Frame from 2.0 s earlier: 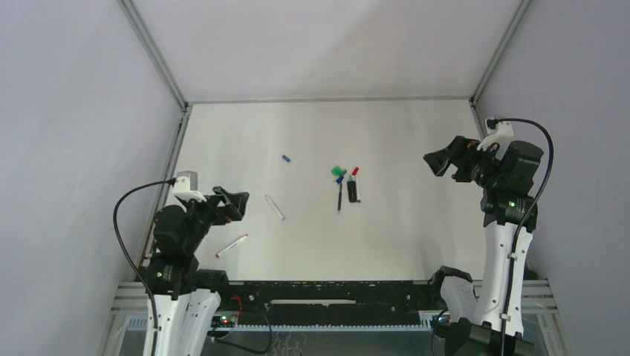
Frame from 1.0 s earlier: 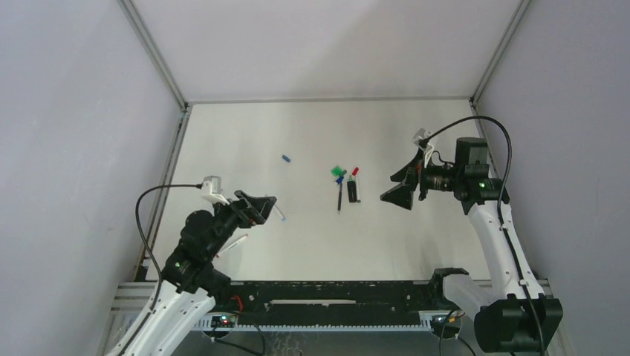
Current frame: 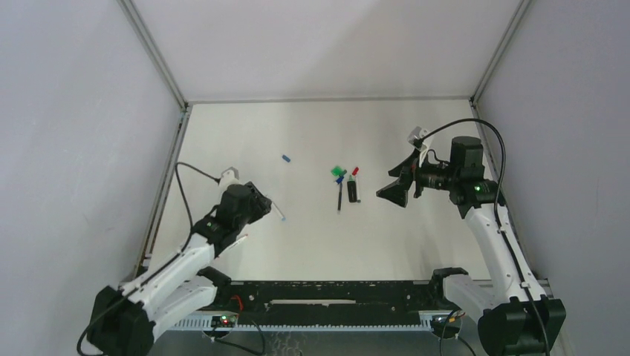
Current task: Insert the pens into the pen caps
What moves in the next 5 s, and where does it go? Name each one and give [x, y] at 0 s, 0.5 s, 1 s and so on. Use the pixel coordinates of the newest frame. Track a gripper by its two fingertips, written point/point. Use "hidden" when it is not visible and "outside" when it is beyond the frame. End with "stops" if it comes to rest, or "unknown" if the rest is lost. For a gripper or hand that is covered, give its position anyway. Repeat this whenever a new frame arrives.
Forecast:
white pen with blue end: [276, 208] [276, 208] [276, 208] [276, 208] [276, 208] [276, 208] [276, 208] [290, 202] [309, 198] [325, 195] [338, 194]
robot's left gripper: [259, 207]/[270, 200] [259, 195]/[270, 188] [264, 201]/[275, 195] [267, 203]/[277, 199] [268, 209]/[277, 205] [272, 207]/[277, 205] [276, 205]/[276, 205] [287, 196]/[287, 196] [304, 198]/[304, 198] [327, 190]/[327, 190] [340, 192]/[340, 192]
robot's right gripper: [377, 193]/[388, 174] [375, 192]/[387, 175] [375, 192]/[388, 174] [375, 192]/[389, 174] [375, 192]/[389, 174] [375, 192]/[389, 174] [375, 192]/[388, 174] [370, 195]/[380, 180] [357, 201]/[364, 188] [346, 206]/[352, 194] [341, 206]/[346, 196]

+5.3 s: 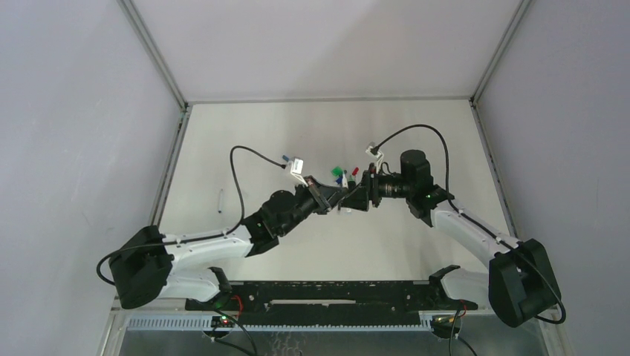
white pen with blue end: [347, 194] [348, 196] [349, 199] [356, 193] [360, 189] [364, 186] [369, 181] stops
robot's left gripper: [346, 189]/[346, 189] [340, 187]/[349, 186] [300, 181]/[312, 185] [269, 198]/[288, 197] [262, 184]/[283, 180] [263, 178]/[284, 174] [279, 171]/[297, 168] [283, 171]/[296, 168] [271, 168]/[283, 165] [265, 171]/[276, 167] [273, 173]/[283, 169]
robot's right gripper: [339, 204]/[344, 198] [342, 202]/[342, 202] [346, 208]/[346, 207] [354, 200]/[354, 199] [359, 195]/[359, 194] [361, 192]/[362, 191] [366, 189]/[367, 188] stops

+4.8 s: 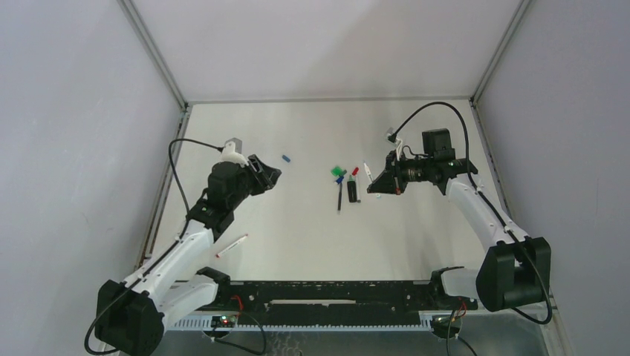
robot's left gripper: [268, 174]/[279, 171] [274, 171]/[284, 168] [273, 171]/[283, 168] [272, 172]/[282, 168] [271, 173]/[281, 169] [289, 160]/[296, 156] [283, 152]/[290, 147] [281, 160]/[288, 156] [282, 162]/[289, 157] [285, 161]/[289, 158] [288, 160]/[289, 159]

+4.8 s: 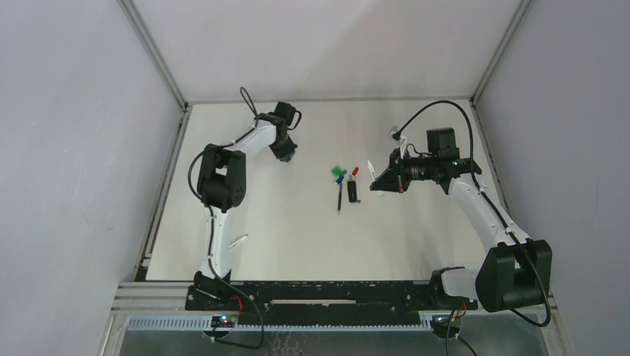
light blue pen cap: [286, 159] [285, 165] hidden hidden hidden [306, 211] [306, 211] hidden [307, 209] hidden [306, 208]
robot's left gripper: [287, 160]/[289, 159] [286, 166]/[287, 166] [289, 185]/[290, 185] [301, 204]/[302, 204] [303, 214]/[308, 216] [300, 202]/[307, 204] [306, 210]/[307, 210] [311, 221]/[311, 221] [303, 215]/[303, 215] [303, 206]/[303, 206] [294, 185]/[298, 185]

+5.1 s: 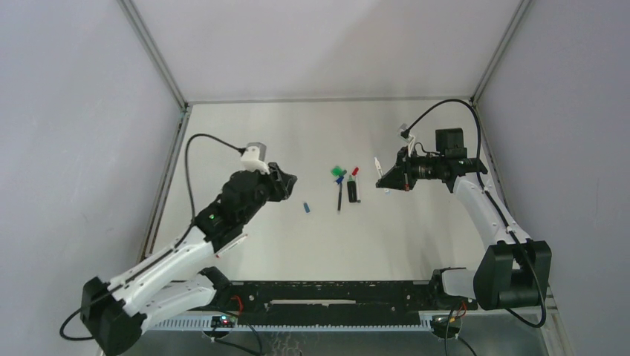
white pen with blue end: [382, 175] [382, 176] [382, 176] [382, 176] [382, 176] [377, 179] [357, 195] [349, 199] stops
light blue pen cap: [306, 208] [306, 208] [306, 208] [306, 208] [306, 208] [304, 210] hidden hidden hidden [333, 176] [335, 177]
robot's left gripper: [285, 176]/[296, 176] [294, 203]/[310, 198] [304, 209]/[312, 207] [301, 209]/[308, 207] [304, 207]/[308, 206] [305, 208]/[305, 208] [312, 202]/[312, 202] [322, 182]/[322, 182] [329, 172]/[329, 172] stops
robot's right gripper: [378, 183]/[378, 183] [378, 184]/[378, 183] [378, 184]/[378, 184] [378, 184]/[378, 184] [378, 184]/[378, 184] [376, 185]/[376, 185] [353, 206]/[353, 205] [346, 209]/[346, 209] stops

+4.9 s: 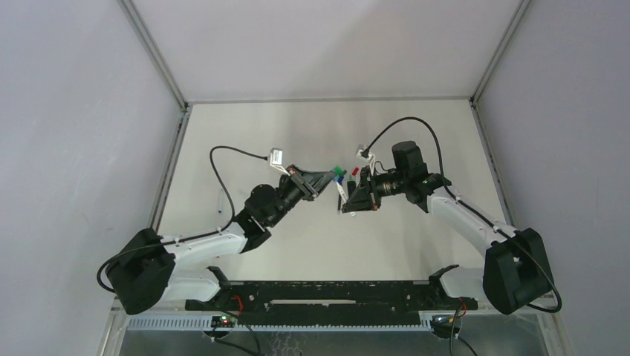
white pen with blue end: [345, 199] [345, 199] [345, 199] [345, 198] [347, 198] [348, 200] [350, 199] [354, 195] [357, 194] stops
light blue pen cap: [335, 177] [334, 176] [334, 176] [334, 176] [336, 179] [338, 182] [342, 182] [347, 177] [350, 176] [352, 181] [352, 182]
robot's left gripper: [333, 173]/[333, 173] [333, 172]/[333, 172] [332, 171]/[332, 171] [334, 172]/[334, 172] [336, 174]/[336, 174] [337, 180]/[337, 180] [343, 179]/[343, 179] [349, 188]/[353, 188] [327, 192]/[339, 196] [333, 171]/[342, 177] [351, 174]/[354, 176]
robot's right gripper: [343, 209]/[343, 208] [343, 209]/[343, 209] [343, 209]/[343, 209] [344, 208]/[344, 207] [345, 207]/[345, 206] [346, 209]/[346, 209] [348, 207]/[348, 207] [351, 203]/[352, 202] [356, 202]/[356, 201] [357, 207]/[357, 206] [357, 208]/[357, 207]

